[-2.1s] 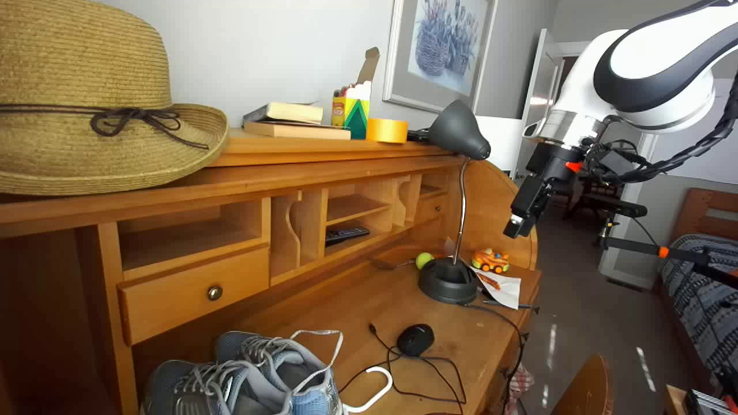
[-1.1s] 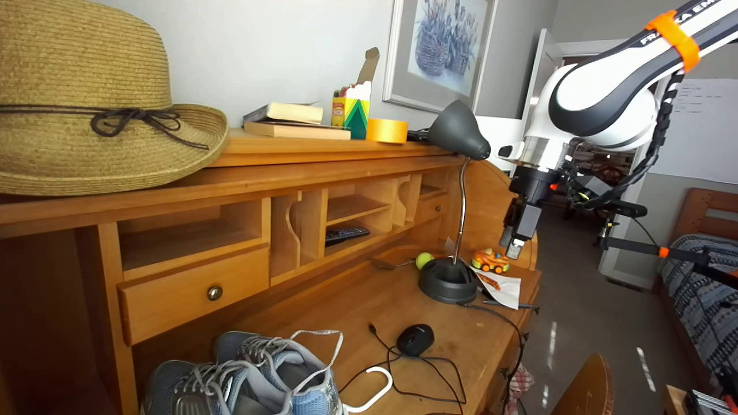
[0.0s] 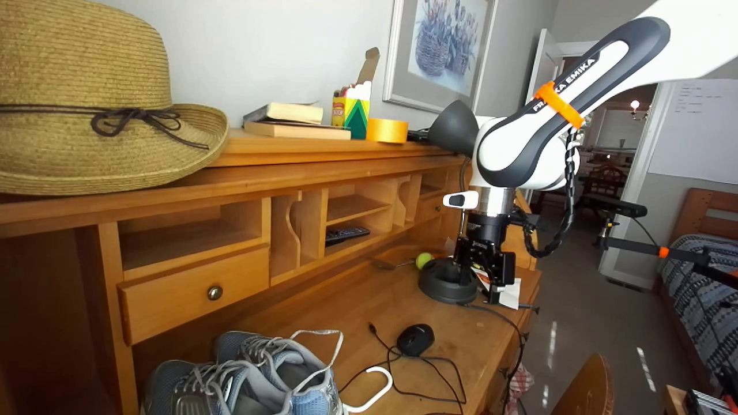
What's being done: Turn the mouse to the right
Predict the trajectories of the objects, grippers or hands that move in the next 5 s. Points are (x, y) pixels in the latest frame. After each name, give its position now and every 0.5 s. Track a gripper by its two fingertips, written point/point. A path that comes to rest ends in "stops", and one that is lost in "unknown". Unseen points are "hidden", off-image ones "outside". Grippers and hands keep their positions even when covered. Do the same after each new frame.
black computer mouse: (415, 340) (415, 340) (415, 340) (415, 340) (415, 340) (415, 340) (415, 340) (417, 342) (417, 330) (415, 313) (418, 308)
blue and grey sneaker: (280, 372) (280, 372) (280, 372) (280, 372) (280, 372) (280, 372) (280, 372) (280, 372) (285, 371) (292, 369) (296, 363)
gripper: (465, 286)/(493, 302) (458, 289)/(490, 305) (436, 299)/(471, 313) (414, 301)/(447, 319) (400, 309)/(433, 330) (403, 320)/(436, 340) (405, 328)/(440, 347) (405, 332)/(438, 348) (407, 334)/(433, 347) (408, 304)/(427, 320) (413, 292)/(422, 309)

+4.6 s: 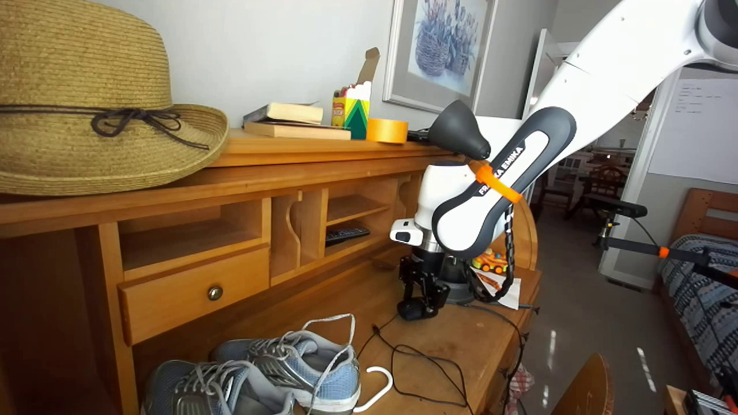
black computer mouse: (415, 309) (419, 308) (423, 310) (424, 322) (424, 327) (426, 324) (425, 320) (416, 313) (406, 307) stops
blue and grey sneaker: (293, 369) (297, 362) (300, 355) stops
gripper: (409, 300)/(426, 316) (415, 291)/(422, 308) (422, 299)/(420, 315) (426, 310)/(417, 322) (427, 316)/(417, 328) (428, 315)/(419, 328) (429, 308)/(421, 320) (416, 301)/(409, 313) (404, 297)/(397, 309) (403, 294)/(395, 310) (393, 282)/(388, 305)

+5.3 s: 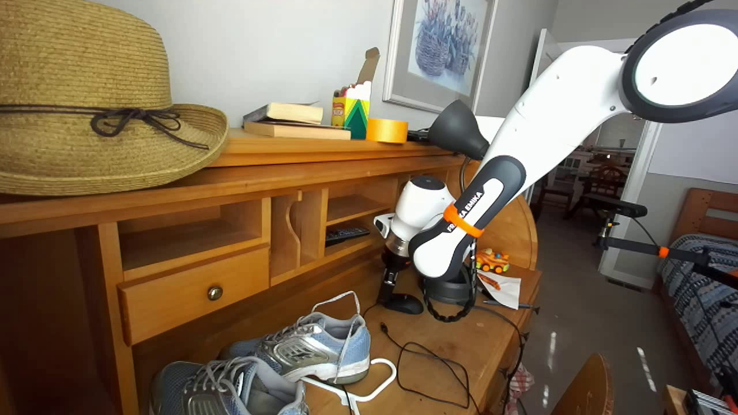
gripper: (386, 277)/(381, 302) (383, 273)/(377, 297) (387, 284)/(384, 296) (398, 294)/(398, 295) (402, 291)/(402, 292) (397, 293)/(397, 293) (394, 293)/(394, 293) stops

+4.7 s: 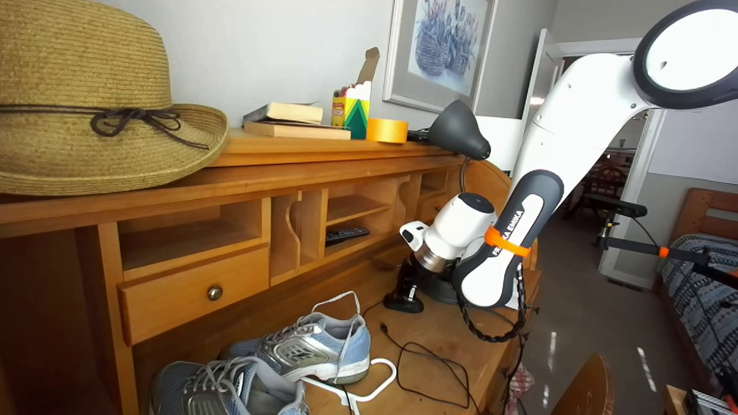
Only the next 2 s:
gripper: (393, 298)/(393, 299) (392, 297)/(392, 297) (387, 289)/(387, 294) (381, 280)/(377, 300) (398, 285)/(383, 303)

